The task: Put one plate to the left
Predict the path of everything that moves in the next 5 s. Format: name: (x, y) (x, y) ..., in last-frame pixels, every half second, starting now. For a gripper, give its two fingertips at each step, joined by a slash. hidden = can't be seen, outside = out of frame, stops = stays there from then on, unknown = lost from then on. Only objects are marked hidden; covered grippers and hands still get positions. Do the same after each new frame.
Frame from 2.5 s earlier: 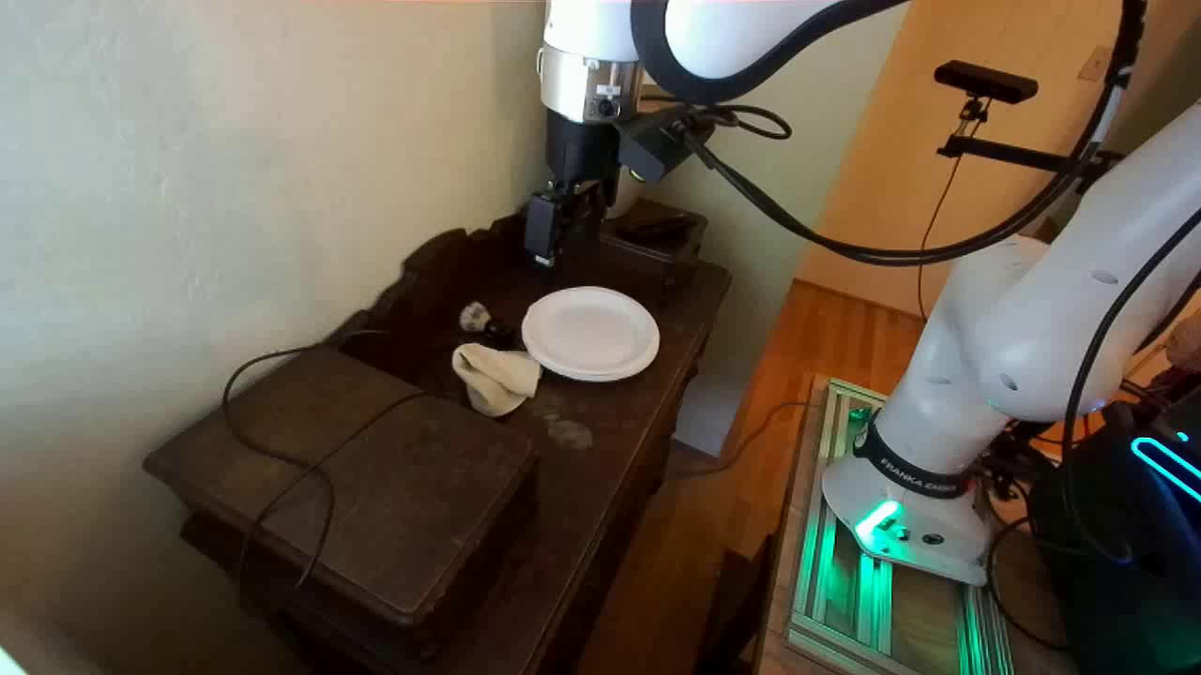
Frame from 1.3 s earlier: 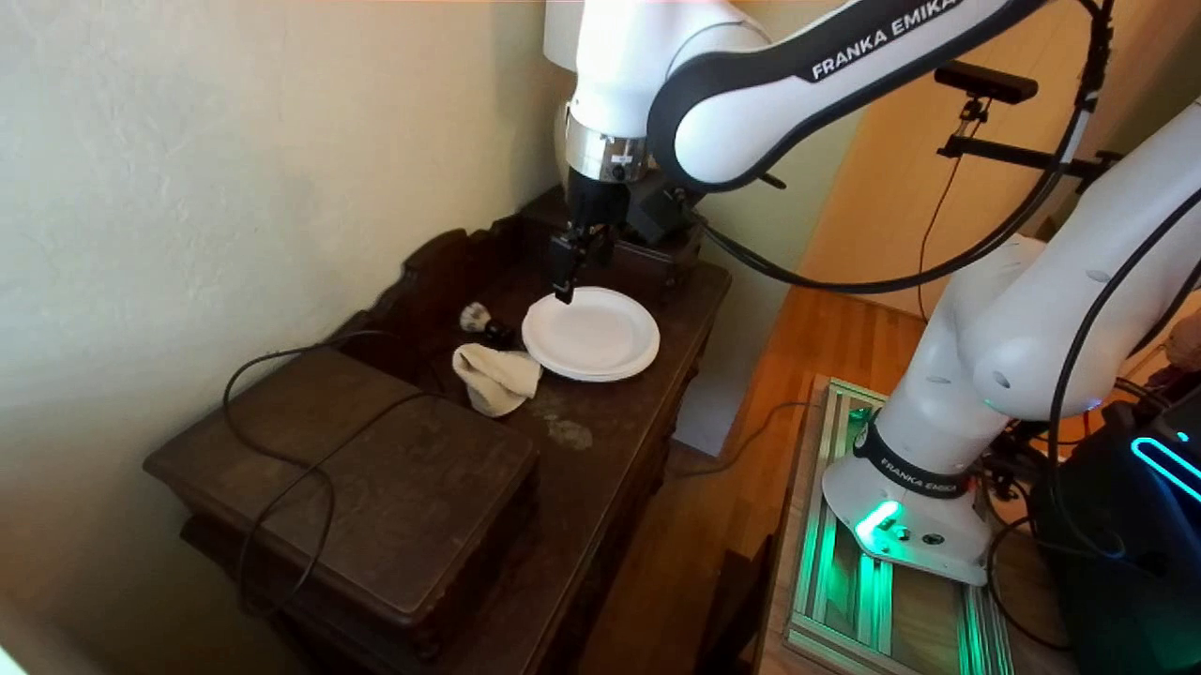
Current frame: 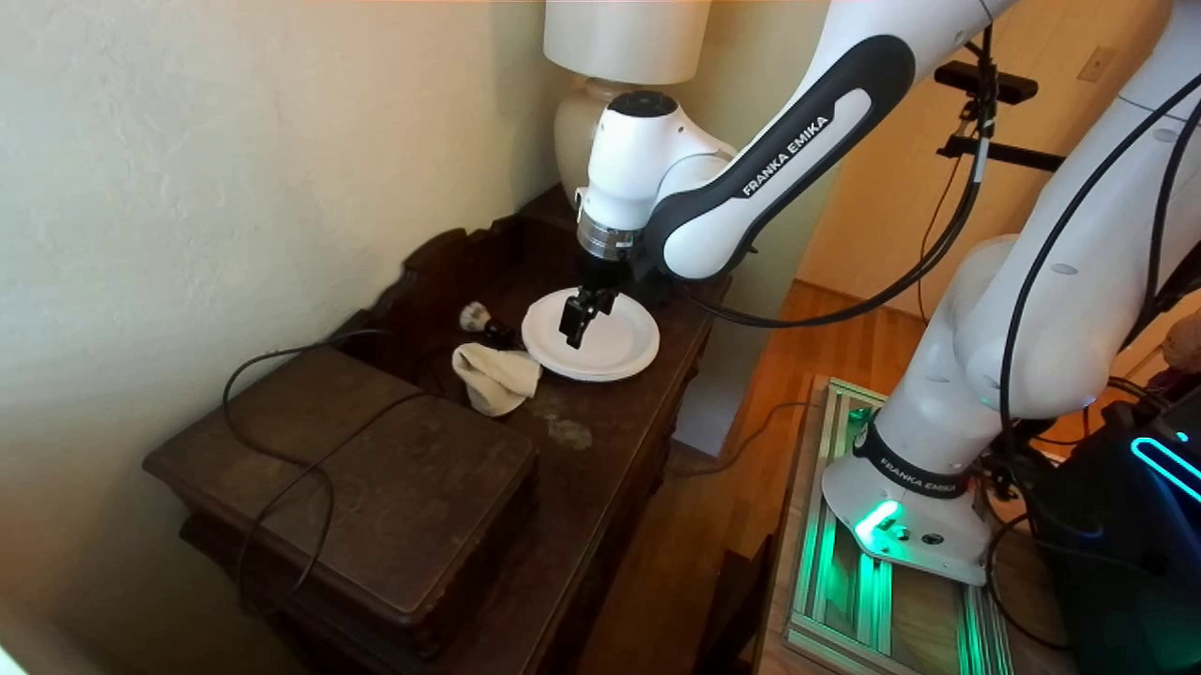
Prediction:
white paper plate: (589, 330) (589, 330) (589, 330) (589, 330) (589, 331) (590, 332) (591, 332) (589, 329) (582, 323) (581, 302) (573, 280)
gripper: (602, 311)/(573, 343) (598, 322)/(571, 351) (594, 341)/(574, 365) (585, 354)/(570, 376) (582, 361)/(571, 378) (577, 366)/(572, 375) (574, 360)/(569, 369) (570, 353)/(565, 361) (558, 342)/(556, 345) (564, 317)/(563, 320) (561, 279)/(560, 280)

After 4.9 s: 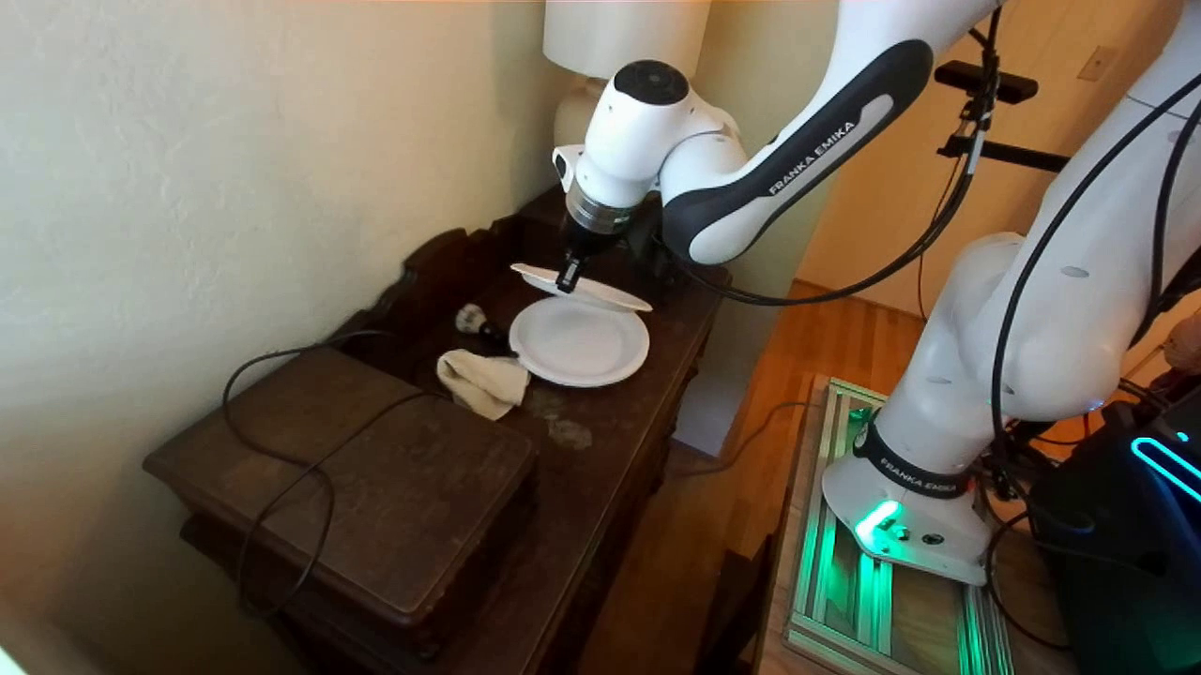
white paper plate: (580, 287) (552, 264) (469, 264) (364, 278) (327, 299) (304, 326) (294, 387) (308, 438) (323, 456) (333, 452) (336, 452)
gripper: (564, 286)/(563, 287) (542, 271)/(542, 272) (481, 289)/(481, 291) (421, 306)/(422, 308) (406, 348)/(407, 351) (399, 355)/(401, 357) (379, 415)/(381, 417) (397, 463)/(399, 465) (417, 487)/(419, 488) (410, 472)/(431, 493) (368, 416)/(417, 480)

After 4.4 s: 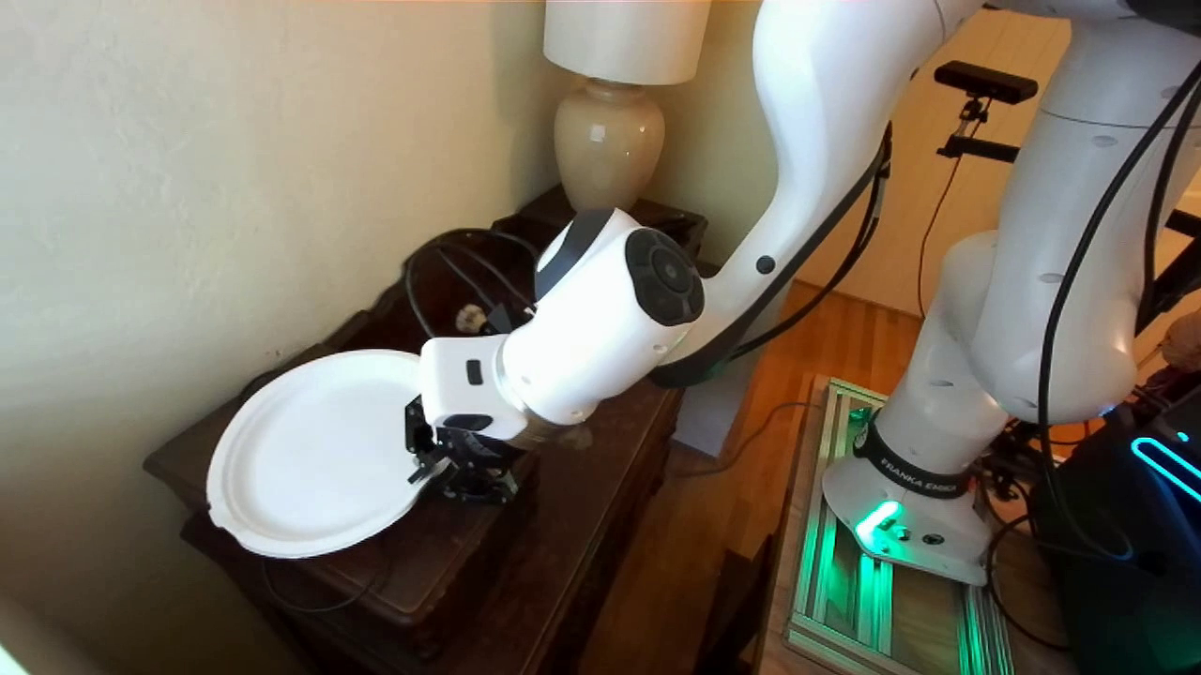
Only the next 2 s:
gripper: (415, 479)/(430, 492) (376, 428)/(420, 481) (361, 400)/(397, 491) (403, 362)/(397, 457) (546, 241)/(518, 293)

